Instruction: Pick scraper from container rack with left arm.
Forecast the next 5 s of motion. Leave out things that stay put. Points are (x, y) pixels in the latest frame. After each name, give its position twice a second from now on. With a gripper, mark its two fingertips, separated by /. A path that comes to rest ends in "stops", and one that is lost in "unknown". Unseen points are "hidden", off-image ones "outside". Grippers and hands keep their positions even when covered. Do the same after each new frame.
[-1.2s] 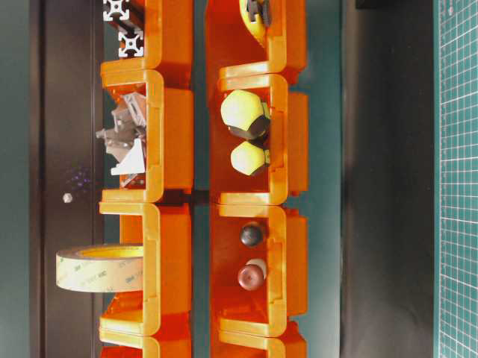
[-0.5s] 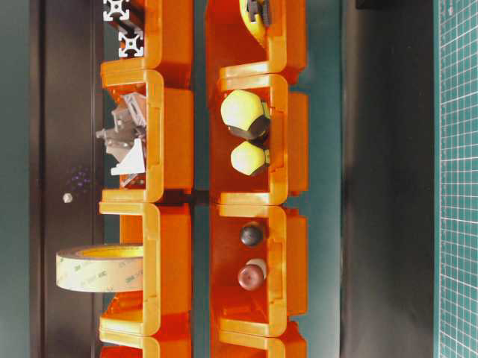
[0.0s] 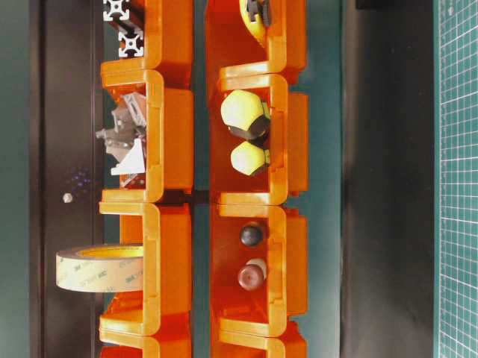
scraper with wooden handle: hidden hidden hidden hidden hidden hidden hidden (130, 329) (193, 272) (320, 174) (355, 166)
black robot gripper: outside outside outside outside outside outside outside outside (131, 298)/(170, 314) (265, 185)/(298, 201) (300, 175)/(333, 192)

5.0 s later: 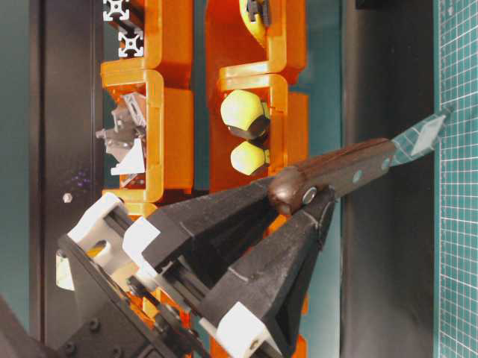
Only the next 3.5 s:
scraper with wooden handle: (353, 165) (416, 214) (475, 160) (472, 155) stops
black robot gripper: (299, 175)/(330, 190) (332, 206)/(428, 253) (420, 301)/(477, 357) (382, 344)/(468, 357) outside outside outside outside

